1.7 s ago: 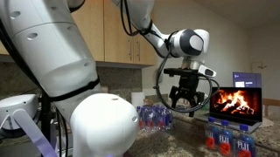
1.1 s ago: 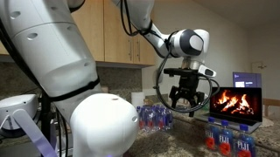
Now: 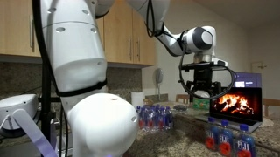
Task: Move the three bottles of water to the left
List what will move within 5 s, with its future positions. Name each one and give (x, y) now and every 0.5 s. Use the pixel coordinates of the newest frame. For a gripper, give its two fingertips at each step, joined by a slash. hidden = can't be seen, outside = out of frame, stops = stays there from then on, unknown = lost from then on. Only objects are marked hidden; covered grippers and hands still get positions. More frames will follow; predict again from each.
Fiji water bottle with blue cap: (245, 144) (245, 144) (245, 144) (245, 144) (245, 144) (245, 144) (245, 144) (245, 144) (247, 145) (248, 142) (235, 121)
gripper: (211, 106)/(192, 103) (242, 107)/(218, 105) (244, 108)/(220, 106) (247, 107)/(223, 105) (253, 119)/(231, 114) (255, 121)/(233, 116) (251, 127)/(230, 122) (254, 133)/(234, 127) (252, 134)/(242, 131) (251, 134)/(243, 131) (240, 110)/(232, 110)

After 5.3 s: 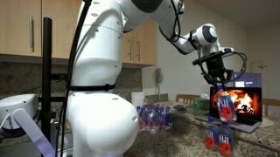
Fiji water bottle with blue cap: (226, 105) (192, 92) (179, 112) (173, 129) (169, 126) (163, 125) (160, 124) (159, 127) stops
gripper: (225, 91)/(218, 92) (191, 81)/(186, 82) (180, 101)/(175, 101) (174, 120)/(169, 120) (169, 114)/(164, 115) (162, 112)/(159, 113) (161, 114)/(157, 115) (161, 117)/(157, 117) (162, 116)/(157, 117) (164, 113)/(155, 115) (169, 105)/(158, 105)

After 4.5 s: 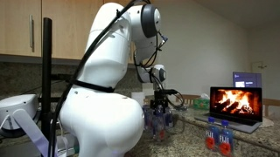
gripper: (164, 114)/(155, 115) (168, 106)/(157, 106) (190, 94)/(176, 94) (206, 103)/(189, 101) (210, 109)/(192, 106) (226, 108)/(208, 105) (237, 114)/(219, 111) (236, 119)/(218, 115) (235, 123)/(217, 120) (231, 127)/(220, 124) (228, 126)/(222, 125)

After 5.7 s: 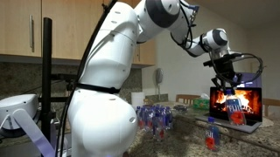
Fiji water bottle with blue cap: (235, 109) (213, 85) (198, 93) (183, 104) (178, 111) (175, 117) (172, 124) (171, 123) (169, 123) stops
gripper: (234, 95)/(227, 95) (216, 72)/(209, 73) (194, 83)/(189, 84) (185, 95)/(181, 96) (183, 98)/(179, 98) (174, 112)/(170, 111) (175, 114)/(171, 114) (175, 111)/(171, 111) (172, 113)/(169, 113) stops

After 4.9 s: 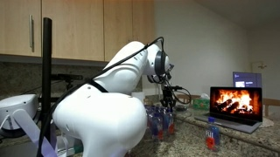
gripper: (172, 112)/(168, 112) (172, 109)/(168, 109) (171, 113)/(168, 113) (171, 114)/(167, 114) (171, 114)/(167, 114) (171, 114)/(166, 114) (172, 112)/(162, 113) (173, 107)/(163, 108) (183, 101)/(170, 100) (190, 104)/(176, 102) (197, 104)/(183, 102)

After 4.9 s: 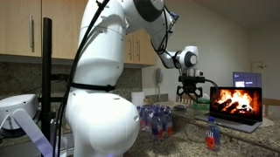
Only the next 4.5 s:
gripper: (196, 103)/(181, 102) (210, 107)/(195, 105) (215, 112)/(202, 107) (215, 118)/(202, 113) (215, 120)/(203, 115) (211, 120)/(205, 118) (211, 120)/(207, 119) (208, 118)/(207, 118) (210, 116)/(203, 113) (214, 116)/(201, 112)

